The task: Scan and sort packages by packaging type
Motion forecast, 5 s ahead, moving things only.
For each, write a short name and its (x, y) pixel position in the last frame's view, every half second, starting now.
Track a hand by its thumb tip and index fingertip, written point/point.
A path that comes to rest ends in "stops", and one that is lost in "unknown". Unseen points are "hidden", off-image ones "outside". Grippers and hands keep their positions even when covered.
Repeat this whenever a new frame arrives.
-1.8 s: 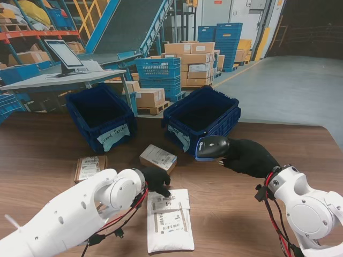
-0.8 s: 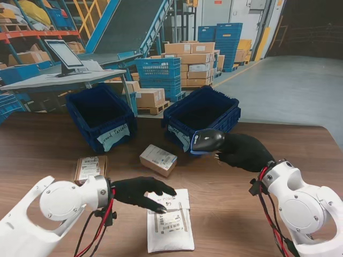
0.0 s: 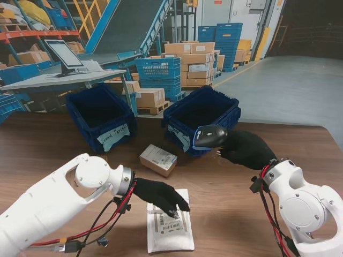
white padded mailer: (170, 220) (170, 220) (177, 207) (181, 201) (182, 200) (182, 200) (184, 197) (185, 197) (187, 198) (189, 199) (190, 200)
left robot hand: (176, 216)/(189, 210) (181, 217)/(191, 214) (193, 204)/(200, 199) (198, 194)/(204, 185) (178, 200)/(186, 182) (177, 202)/(182, 180) (181, 199)/(183, 176) (184, 196)/(181, 173) (183, 194)/(181, 173) (182, 192)/(181, 173) (182, 194)/(184, 172)

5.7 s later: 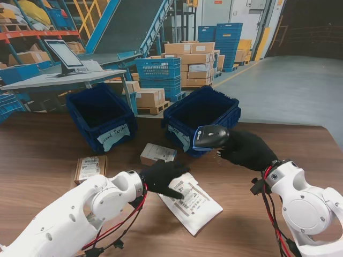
white padded mailer: (190, 203) (190, 203) (190, 203) (191, 203) (189, 205) (186, 208) (185, 201) (183, 184) (173, 159) (161, 132) (161, 118)
black and blue barcode scanner: (214, 140) (213, 139) (213, 138) stops
left robot hand: (183, 198)/(189, 170) (171, 202)/(187, 175) (165, 205)/(186, 180) (167, 205)/(188, 183) (170, 203)/(185, 187) (171, 202)/(177, 193) (171, 193)/(177, 185) (168, 175)/(172, 166) (156, 153)/(157, 142) (144, 128)/(142, 118) (145, 120)/(143, 108)
right robot hand: (218, 154)/(214, 142) (216, 152)/(213, 141) (216, 151)/(213, 140) stops

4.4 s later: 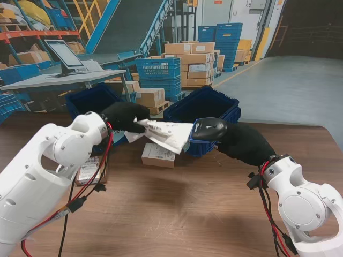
white padded mailer: (161, 134) (159, 121) (172, 109) (183, 104) (194, 100) (201, 104) (206, 110) (209, 119) stops
black and blue barcode scanner: (212, 133) (212, 134) (215, 139) (220, 141) (225, 144) (228, 146) (230, 148) (232, 150) (232, 150) (233, 150) (239, 148)
left robot hand: (145, 130)/(143, 120) (143, 121)/(140, 109) (157, 113)/(154, 102) (170, 107)/(168, 96) (182, 104)/(180, 92) (189, 109)/(187, 97) (194, 113)/(193, 101) (199, 115)/(196, 103) (206, 112)/(204, 102) (217, 114)/(215, 103) (228, 129)/(227, 121)
right robot hand: (215, 147)/(212, 135) (215, 148)/(212, 136) (217, 152)/(215, 141) (221, 155)/(220, 143) (225, 158)/(224, 146) (228, 161)/(228, 148) (230, 163)/(230, 150) (232, 165)/(231, 152) (232, 165)/(232, 153) (233, 164)/(232, 152) (239, 162)/(238, 150)

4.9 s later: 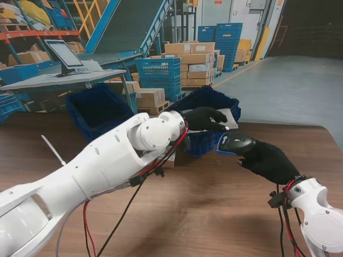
white padded mailer: (210, 120) (210, 118) (207, 113) (207, 113) (204, 119) (202, 123) stops
black and blue barcode scanner: (238, 147) (241, 149) (240, 150) (239, 150) (238, 150) (236, 148) (232, 144) (230, 143) stops
left robot hand: (228, 128)/(227, 120) (228, 131)/(226, 123) (217, 123)/(213, 114) (215, 119)/(210, 111) (213, 118)/(209, 110) (205, 120)/(201, 111) (185, 124)/(181, 114) (174, 133)/(170, 122) (170, 144)/(167, 134) (165, 155)/(164, 146) (163, 162)/(163, 154)
right robot hand: (238, 162)/(238, 149) (241, 164)/(241, 152) (240, 165)/(239, 152) (239, 165)/(238, 152) (238, 165)/(238, 152) (236, 163)/(235, 150) (233, 160)/(232, 147) (231, 158)/(230, 145) stops

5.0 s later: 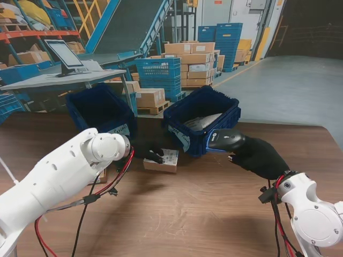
small cardboard box with white label: (161, 160) (161, 161) (161, 161) (161, 161) (162, 160) (162, 160) (162, 162) (162, 162) (163, 163) (163, 167) (162, 170)
left robot hand: (163, 162)/(163, 154) (161, 155)/(160, 145) (160, 161)/(159, 143) (160, 166)/(159, 146) (161, 170)/(158, 148) (162, 170)/(158, 148) (163, 171)/(160, 149) (162, 170)/(159, 149) (161, 172)/(160, 150) (158, 176)/(160, 152) (156, 180)/(161, 155)

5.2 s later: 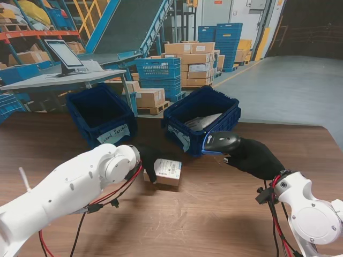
small cardboard box with white label: (162, 171) (156, 162) (155, 177) (157, 184) (159, 192) (159, 194) (160, 196) (161, 197) stops
black and blue barcode scanner: (224, 145) (222, 143) (215, 146) (213, 147) (211, 149) (210, 150) (210, 151) (210, 150) (210, 149) (209, 146) (209, 145)
left robot hand: (155, 182)/(161, 156) (148, 178)/(154, 150) (146, 194)/(152, 163) (148, 199)/(154, 169) (150, 205)/(157, 175) (150, 206)/(158, 178) (152, 207)/(158, 180) (154, 208)/(159, 181) (155, 207)/(159, 181) (157, 202)/(159, 177) (158, 193)/(157, 168)
right robot hand: (225, 160)/(223, 147) (223, 158)/(221, 146) (217, 160)/(215, 148) (214, 161)/(213, 149) (212, 163)/(211, 151) (211, 164)/(210, 152) (212, 164)/(210, 153) (212, 164)/(210, 153) (212, 162)/(210, 151) (212, 159)/(209, 148) (212, 157)/(209, 147)

